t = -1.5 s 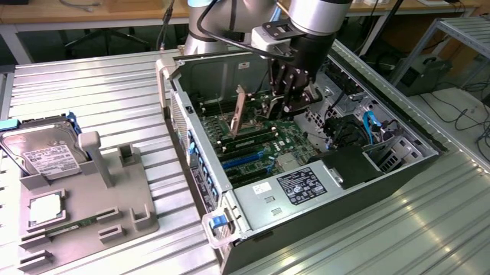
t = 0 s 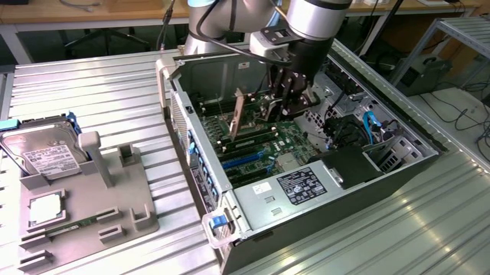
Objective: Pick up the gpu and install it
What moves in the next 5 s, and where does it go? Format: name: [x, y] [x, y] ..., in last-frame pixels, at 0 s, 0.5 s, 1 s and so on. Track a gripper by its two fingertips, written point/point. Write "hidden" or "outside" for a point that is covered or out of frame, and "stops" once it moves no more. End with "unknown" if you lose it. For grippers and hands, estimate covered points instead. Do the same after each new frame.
graphics card with metal bracket: [274, 109] [274, 110] [273, 111] [272, 112] [272, 113] [271, 115] [270, 118] [268, 121] [266, 125] [263, 127] [261, 129]
gripper: [276, 113]/[280, 119] [275, 113]/[280, 120] [275, 114]/[280, 120] [275, 115]/[280, 121] [275, 115]/[279, 122] [274, 116]/[279, 123] [273, 119]/[278, 125] [272, 122]/[277, 128] [270, 125]/[274, 132] [268, 128]/[272, 135] [264, 130]/[269, 136]

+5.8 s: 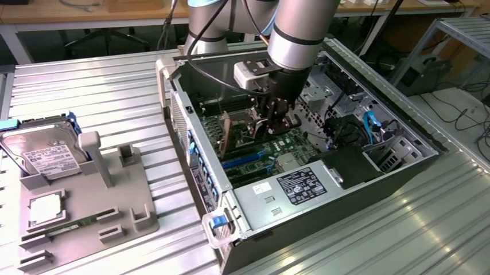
graphics card with metal bracket: [259, 130] [259, 130] [258, 130] [257, 130] [255, 131] [254, 132] [253, 133] [253, 134] [253, 135] stops

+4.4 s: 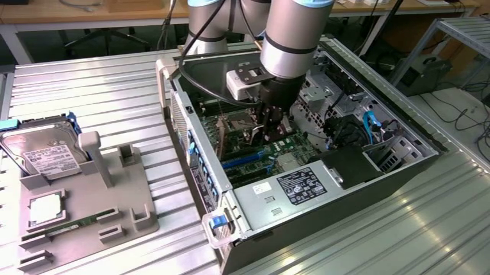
graphics card with metal bracket: [253, 135] [251, 136] [249, 137] [247, 138] [247, 140] [245, 141] [244, 143] [242, 145] [241, 146] stops
gripper: [260, 136]/[264, 143] [258, 137]/[262, 143] [257, 137]/[261, 144] [256, 138]/[260, 145] [255, 140]/[259, 147] [254, 141]/[258, 148] [252, 143]/[256, 150] [251, 144]/[255, 151] [249, 146]/[253, 152] stops

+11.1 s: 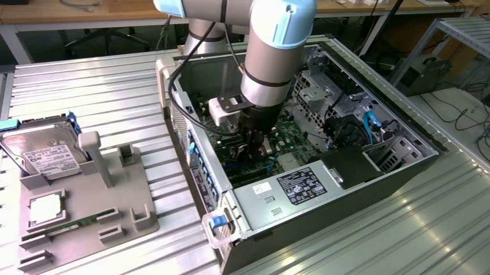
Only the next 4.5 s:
gripper: [245, 153]/[249, 160] [245, 155]/[248, 161] [245, 155]/[248, 161] [244, 153]/[249, 162] [245, 148]/[251, 158] [247, 143]/[253, 152] [249, 138]/[254, 148] [249, 139]/[254, 147] [251, 143]/[252, 143] [251, 143]/[252, 143]

